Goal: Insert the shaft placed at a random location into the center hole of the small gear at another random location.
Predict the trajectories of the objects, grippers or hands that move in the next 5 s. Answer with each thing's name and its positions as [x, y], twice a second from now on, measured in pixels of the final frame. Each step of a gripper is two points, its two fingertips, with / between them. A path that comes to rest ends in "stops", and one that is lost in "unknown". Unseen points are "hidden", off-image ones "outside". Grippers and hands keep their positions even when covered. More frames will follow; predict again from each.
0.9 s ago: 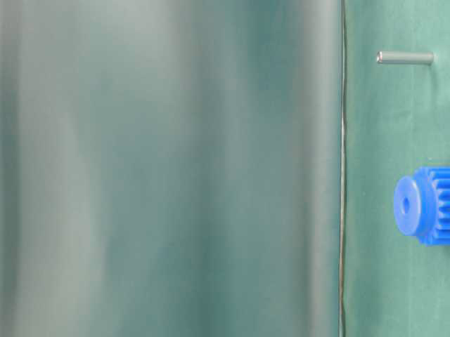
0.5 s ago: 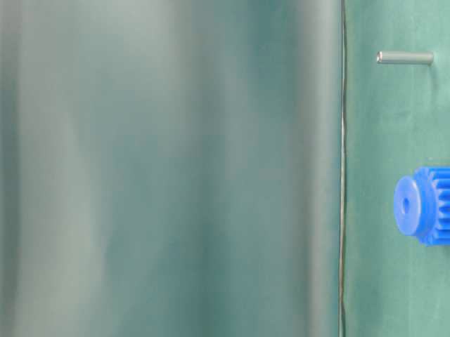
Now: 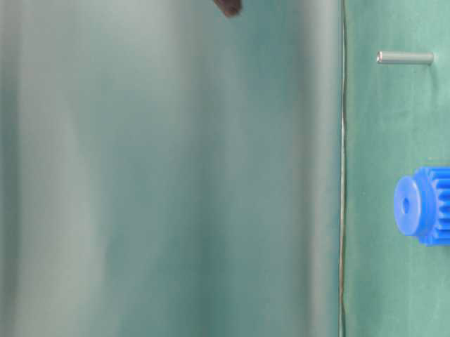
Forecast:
silver metal shaft: [405, 58] [405, 58] [401, 59] [397, 60] [393, 61] [373, 80] [352, 99] [346, 159] [362, 203] [380, 201] [382, 201]
black robot gripper: [230, 15]/[237, 11] [341, 50]/[359, 51] [352, 56]/[365, 56] [362, 62]/[371, 61] [373, 68]/[377, 65] [353, 88]/[357, 85] [333, 108]/[337, 104] [324, 167]/[328, 164] [338, 212]/[343, 209] [356, 211]/[361, 207] [359, 213]/[363, 209]

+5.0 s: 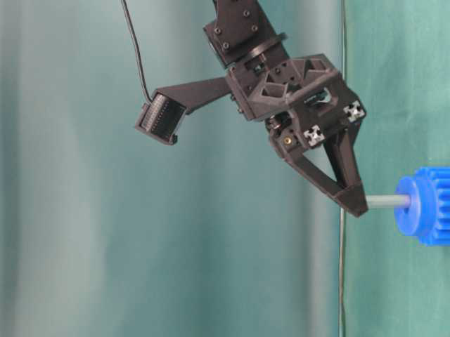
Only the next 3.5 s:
silver metal shaft: [382, 201] [350, 204] [378, 203] [381, 208] [373, 209] [368, 209] hidden hidden
black robot gripper: [359, 213]/[364, 209] [326, 214]/[331, 211] [354, 213]/[359, 210] [358, 221]/[363, 217] [349, 221]/[354, 217] [354, 221]/[359, 216] [380, 219]/[385, 215] [401, 218]/[406, 213]

